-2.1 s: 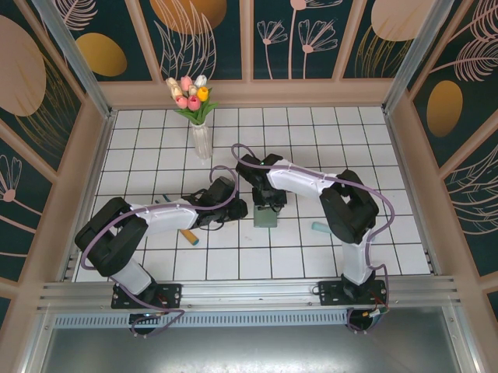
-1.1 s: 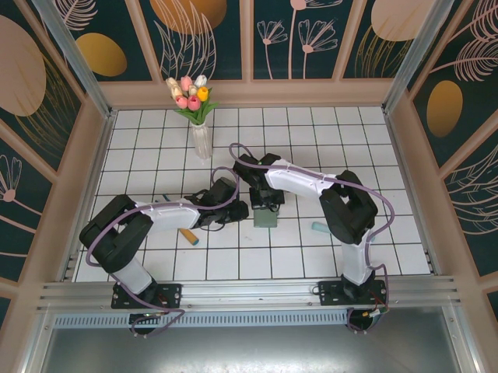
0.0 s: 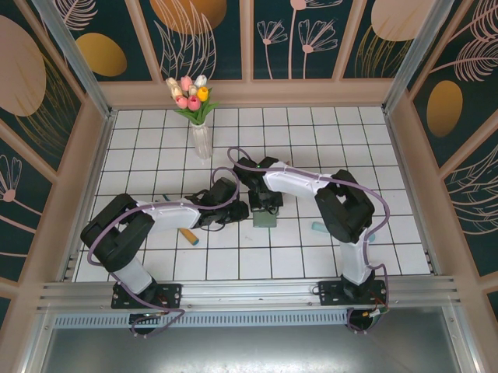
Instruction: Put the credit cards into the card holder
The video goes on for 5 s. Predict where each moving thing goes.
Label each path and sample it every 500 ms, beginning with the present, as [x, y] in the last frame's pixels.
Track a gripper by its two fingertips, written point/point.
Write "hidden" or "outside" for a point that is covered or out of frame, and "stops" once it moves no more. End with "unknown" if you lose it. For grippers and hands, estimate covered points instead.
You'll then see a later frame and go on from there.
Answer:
green card holder wallet: [265, 212] [265, 212] [265, 212] [265, 212] [265, 212] [265, 212] [259, 211] [254, 213] [251, 217] stops
robot's left gripper: [238, 214]/[246, 212] [238, 214]/[246, 212] [238, 214]/[245, 212] [238, 214]/[245, 212] [238, 214]/[245, 212] [238, 214]/[245, 213] [238, 214]/[245, 213] [238, 213]/[244, 212] [234, 213]/[239, 212] [230, 213]/[235, 212] [227, 208]/[233, 206]
robot's right gripper: [268, 208]/[269, 208] [268, 208]/[269, 207] [268, 207]/[268, 207] [266, 206]/[267, 206] [266, 209]/[266, 208] [267, 209]/[268, 209] [259, 209]/[259, 209] [258, 209]/[258, 209] [251, 215]/[251, 215] [248, 214]/[249, 214] [245, 208]/[253, 208]

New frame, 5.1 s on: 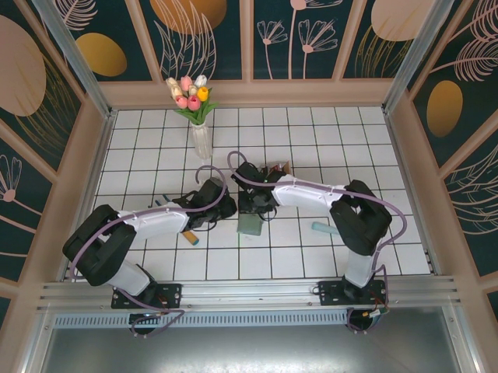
robot's left gripper: [227, 208]/[233, 206] [227, 209]/[236, 207] [238, 214]/[246, 213] [240, 215]/[246, 214] [240, 215]/[246, 214] [240, 215]/[246, 214] [241, 215]/[246, 214] [241, 215]/[244, 214] [228, 219]/[232, 217] [221, 218]/[227, 216] [233, 218]/[240, 216]
robot's right gripper: [245, 208]/[254, 207] [261, 203]/[270, 204] [262, 217]/[262, 217] [261, 217]/[261, 217] [260, 214]/[260, 214] stops

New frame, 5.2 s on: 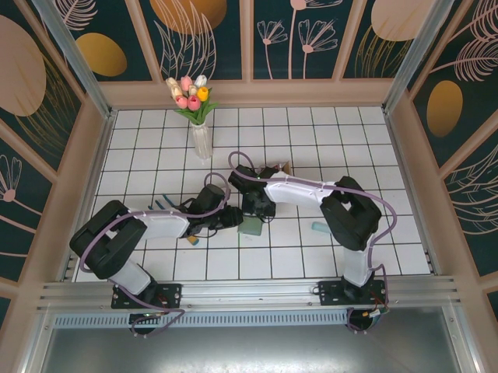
robot's left gripper: [235, 219]/[242, 217] [234, 217]/[241, 216] [235, 215]/[243, 214] [239, 217]/[245, 217] [240, 217]/[246, 217] [241, 217]/[245, 217] [225, 219]/[229, 218] [203, 215]/[208, 212] [196, 221]/[202, 219] [190, 205]/[196, 203] [191, 192]/[203, 188]
robot's right gripper: [257, 214]/[258, 214] [263, 203]/[266, 203] [260, 213]/[260, 213] [260, 215]/[260, 215] [259, 216]/[260, 216] [259, 216]/[259, 216] [258, 217]/[258, 217] [257, 217]/[258, 217] [258, 217]/[258, 216] [259, 213]/[261, 213] [271, 196]/[279, 196]

